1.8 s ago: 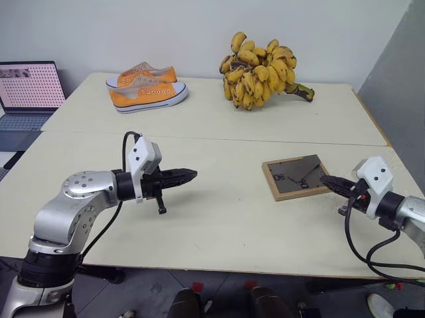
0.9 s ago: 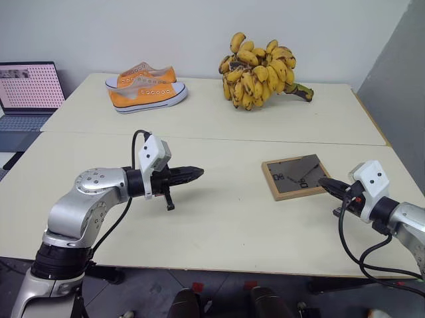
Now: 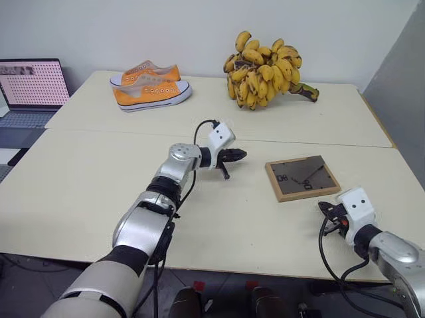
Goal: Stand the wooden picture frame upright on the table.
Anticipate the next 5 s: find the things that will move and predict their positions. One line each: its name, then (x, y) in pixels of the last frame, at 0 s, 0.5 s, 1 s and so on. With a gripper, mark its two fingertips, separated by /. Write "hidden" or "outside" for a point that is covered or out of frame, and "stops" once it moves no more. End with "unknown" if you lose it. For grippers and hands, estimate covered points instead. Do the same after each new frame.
wooden picture frame: (301, 178) (301, 178) (296, 170) (283, 164) (275, 161) (262, 159) (248, 157) (245, 157) (232, 156) (233, 157) (238, 160)
left gripper: (247, 154)/(246, 153) (255, 150)/(254, 149) (243, 146)/(242, 145) (235, 152)/(234, 151) (228, 156)/(228, 155) (220, 162)/(219, 160) (210, 166)/(209, 164) (205, 164)/(204, 163) (199, 165)/(198, 164) (213, 159)/(212, 158) (218, 162)/(218, 160)
right gripper: (318, 204)/(319, 202) (319, 197)/(320, 195) (318, 180)/(320, 178) (305, 167)/(307, 165) (295, 161)/(296, 159) (281, 158)/(283, 156) (271, 157)/(273, 155) (269, 156)/(270, 154) (252, 155)/(254, 153) (253, 160)/(254, 158) (258, 162)/(259, 160)

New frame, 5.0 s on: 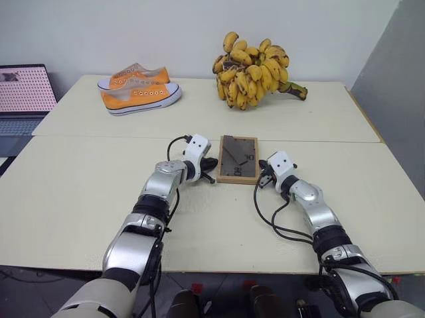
wooden picture frame: (238, 160) (240, 161) (243, 161) (242, 166) (238, 173) (239, 174) (239, 174) (239, 174) (238, 171) (236, 167) (234, 162)
left gripper: (218, 162)/(218, 160) (212, 188)/(211, 187) (220, 174)/(219, 172) (221, 171)/(220, 169) (214, 183)/(213, 181) (207, 186)/(206, 185) (214, 183)/(212, 185) (221, 180)/(217, 184) (226, 178)/(222, 181) (227, 174)/(223, 178) (228, 171)/(224, 174)
right gripper: (258, 162)/(259, 160) (260, 176)/(262, 175) (263, 169)/(264, 168) (262, 168)/(263, 167) (263, 179)/(264, 178) (277, 184)/(279, 183) (277, 182)/(278, 181) (276, 181)/(278, 179) (268, 182)/(269, 181) (263, 182)/(264, 181) (258, 183)/(260, 182)

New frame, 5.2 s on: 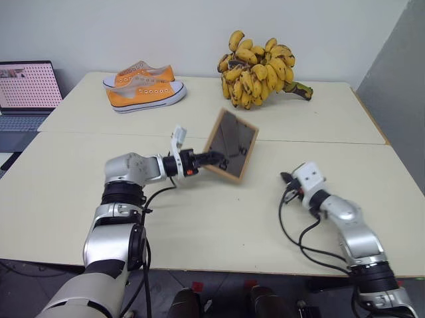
wooden picture frame: (230, 144) (227, 119) (239, 124) (239, 121) (232, 120) (237, 135) (241, 144) (239, 141) (236, 138) (233, 137) (226, 145)
left gripper: (224, 156)/(220, 160) (219, 143)/(215, 147) (230, 147)/(225, 151) (228, 144)/(224, 148) (224, 140)/(220, 144) (227, 152)/(223, 156) (229, 159)/(225, 162) (228, 156)/(224, 159) (224, 150)/(219, 155) (222, 146)/(215, 152) (197, 148)/(184, 147)
right gripper: (280, 174)/(282, 172) (281, 122)/(291, 115) (247, 100)/(255, 94) (248, 106)/(255, 101) (256, 108)/(265, 102) (260, 143)/(267, 125) (260, 159)/(263, 133) (261, 142)/(262, 120) (259, 137)/(257, 122) (257, 136)/(255, 121) (242, 155)/(244, 143)

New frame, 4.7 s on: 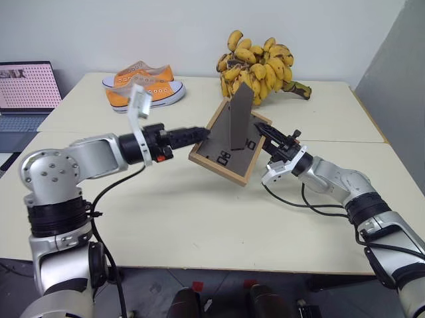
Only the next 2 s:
wooden picture frame: (232, 140) (222, 148) (219, 162) (222, 163) (224, 163)
left gripper: (210, 132)/(201, 138) (189, 159)/(172, 153) (177, 174)/(156, 160) (184, 172)/(163, 158) (187, 170)/(167, 156)
right gripper: (256, 138)/(254, 123) (232, 166)/(238, 156) (222, 193)/(232, 184) (240, 202)/(249, 188) (251, 207)/(258, 190)

